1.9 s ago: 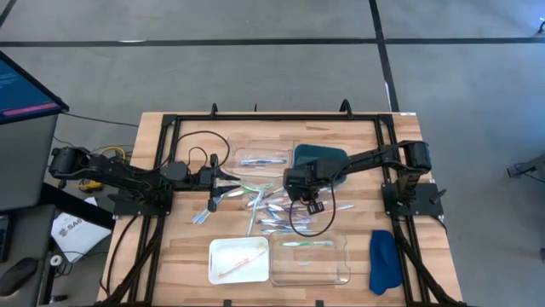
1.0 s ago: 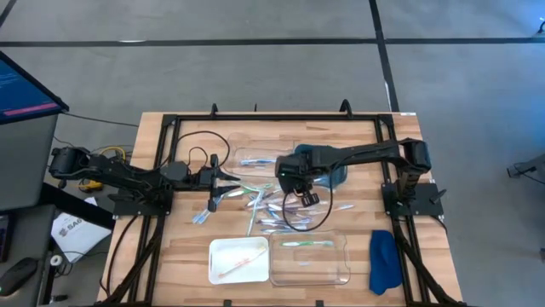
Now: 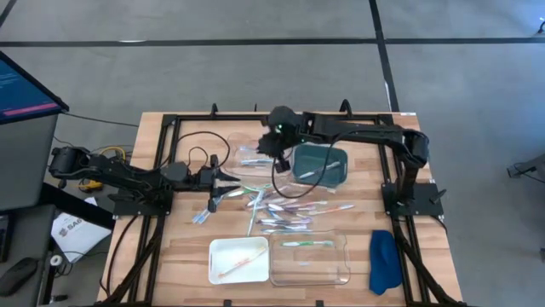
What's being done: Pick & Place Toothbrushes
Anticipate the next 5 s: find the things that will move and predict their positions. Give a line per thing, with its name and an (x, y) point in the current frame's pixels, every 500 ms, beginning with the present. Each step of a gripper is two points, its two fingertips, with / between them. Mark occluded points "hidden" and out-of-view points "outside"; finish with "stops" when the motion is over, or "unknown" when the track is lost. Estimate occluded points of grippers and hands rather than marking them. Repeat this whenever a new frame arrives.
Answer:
blue toothbrush: (267, 153) (264, 159) (262, 165) (263, 168) stops
robot's right gripper: (257, 154)/(256, 151) (255, 158)/(254, 156) (255, 166)/(254, 164) (260, 166)/(260, 164) (263, 167)/(262, 164) (260, 168)/(259, 164) (258, 152)/(257, 148) (263, 166)/(262, 162) (267, 168)/(265, 164) (282, 183)/(280, 180) (296, 191)/(294, 188)

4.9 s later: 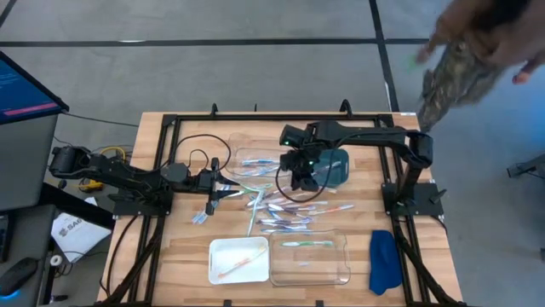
robot's left gripper: (240, 186)/(239, 192) (240, 186)/(239, 191) (239, 195)/(238, 201) (237, 199)/(236, 205) stops
robot's right gripper: (294, 190)/(293, 187) (293, 203)/(291, 199) (288, 209)/(287, 205) (289, 204)/(289, 201) (295, 208)/(295, 207) (290, 211)/(290, 209) (292, 218)/(286, 209) stops

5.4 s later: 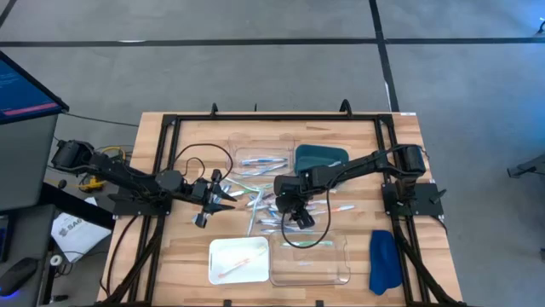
purple toothbrush: (290, 211) (290, 211) (290, 211) (290, 211) (291, 211) (292, 209) (294, 206) (302, 193) (316, 177) (318, 173) (318, 173)
orange toothbrush: (331, 210) (331, 210) (331, 210) (333, 209) (333, 208) (333, 201) (332, 195) stops
robot's right gripper: (290, 220)/(285, 210) (290, 217)/(286, 209) (290, 217)/(286, 208) (291, 217)/(288, 208) (291, 214)/(289, 210) (292, 209)/(291, 207) (293, 208)/(292, 207) (290, 191)/(290, 189) (310, 156)/(311, 155) (318, 153)/(319, 151) (313, 154)/(314, 153)

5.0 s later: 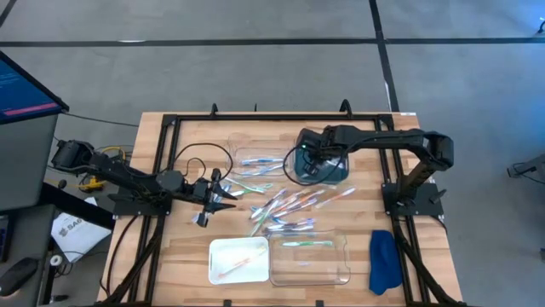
robot's right gripper: (313, 154)/(314, 153) (317, 158)/(318, 157) (316, 160)/(316, 159) (314, 161)/(315, 160) (313, 165)/(315, 162) (310, 167)/(314, 158) (311, 164)/(316, 152) (306, 162)/(309, 153) (298, 160)/(300, 153) (277, 155)/(277, 150) (272, 176)/(271, 171)

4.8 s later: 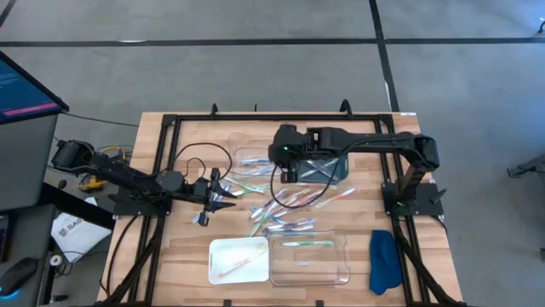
robot's right gripper: (274, 161)/(274, 155) (274, 194)/(272, 189) (279, 213)/(276, 208) (283, 221)/(279, 217) (316, 213)/(314, 209) (330, 203)/(330, 199) stops

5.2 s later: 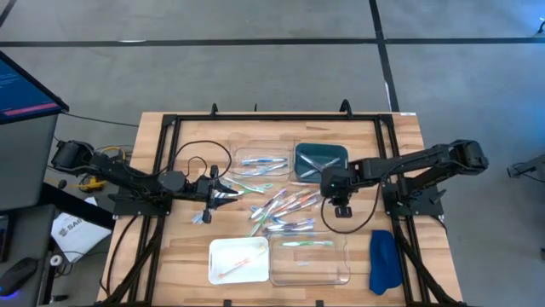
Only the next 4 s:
robot's right gripper: (329, 202)/(328, 196) (333, 204)/(332, 192) (336, 204)/(335, 194) (338, 203)/(337, 194) (340, 203)/(339, 194) (341, 202)/(340, 196) (340, 200)/(340, 198) (340, 200)/(340, 198) (339, 193)/(338, 192)

